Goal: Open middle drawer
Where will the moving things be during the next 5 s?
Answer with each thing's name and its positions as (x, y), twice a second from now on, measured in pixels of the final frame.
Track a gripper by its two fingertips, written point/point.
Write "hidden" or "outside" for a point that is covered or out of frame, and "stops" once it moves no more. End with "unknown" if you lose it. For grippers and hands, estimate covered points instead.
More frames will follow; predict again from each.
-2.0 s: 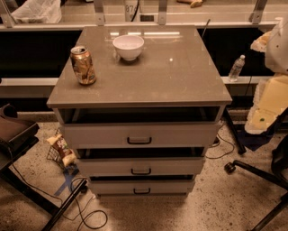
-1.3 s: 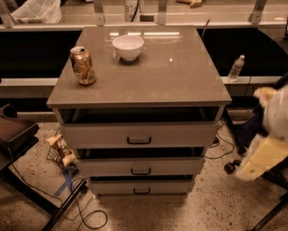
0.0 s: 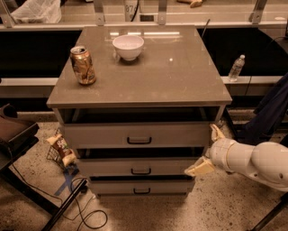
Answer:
robot gripper: (212, 125)/(186, 172) (213, 124)/(186, 171) (211, 124)/(184, 171) (201, 135)/(179, 183) (191, 150)/(173, 199) (184, 162)/(169, 212) (183, 159)/(169, 208) (179, 154)/(168, 201) (172, 149)/(166, 194) (168, 150)/(162, 191) (165, 153)/(160, 189)

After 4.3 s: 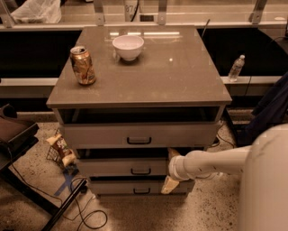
robot gripper: (169, 148)/(163, 192) (166, 152)/(161, 190) (166, 155)/(162, 183) (166, 157)/(163, 175) (166, 159)/(164, 172) (166, 161)/(164, 172) (166, 161)/(164, 171) (166, 161)/(164, 175) (166, 159)/(162, 186) (169, 154)/(163, 193) (168, 156)/(162, 190)

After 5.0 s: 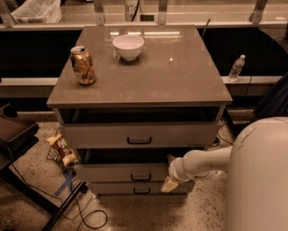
grey drawer with black handle: (140, 166) (140, 168) (140, 173) (140, 174) (140, 175) (140, 177) stops
robot gripper: (168, 156)/(162, 190) (169, 163)/(164, 186) (171, 172)/(167, 185) (171, 174)/(168, 187) (171, 178)/(168, 190) (171, 181)/(169, 194) (171, 185)/(169, 198) (172, 184)/(169, 201) (174, 180)/(168, 212) (177, 174)/(168, 218) (177, 176)/(169, 216)

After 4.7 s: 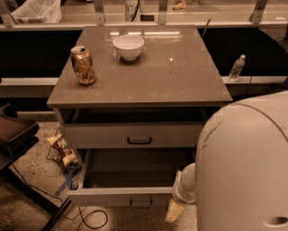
grey drawer with black handle: (140, 179) (140, 180) (140, 180) (140, 185) (140, 187) stops
robot gripper: (178, 171)/(167, 221) (177, 178)/(169, 213) (176, 185)/(171, 205) (176, 197)/(174, 209) (177, 201)/(175, 213) (177, 202)/(175, 214) (180, 196)/(174, 223) (183, 190)/(172, 229) (184, 189)/(172, 229) (176, 189)/(168, 218) (170, 189)/(165, 209)

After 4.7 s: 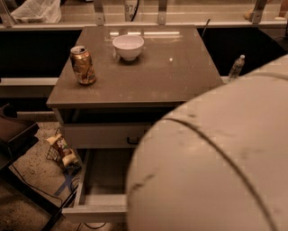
robot gripper: (173, 189)/(166, 214) (169, 189)/(164, 207) (165, 188)/(161, 199) (167, 190)/(164, 196) (181, 199)/(179, 204) (172, 185)/(170, 190) (166, 174)/(164, 180) (167, 175)/(165, 181) (171, 185)/(169, 190) (176, 196)/(174, 201) (177, 203)/(176, 209)

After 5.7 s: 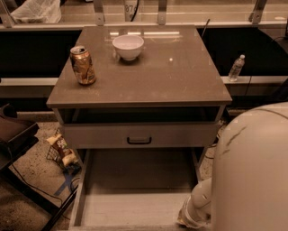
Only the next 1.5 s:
robot gripper: (180, 214)/(178, 220) (179, 214)/(177, 220) (179, 214)/(177, 220) (185, 196)/(177, 228)

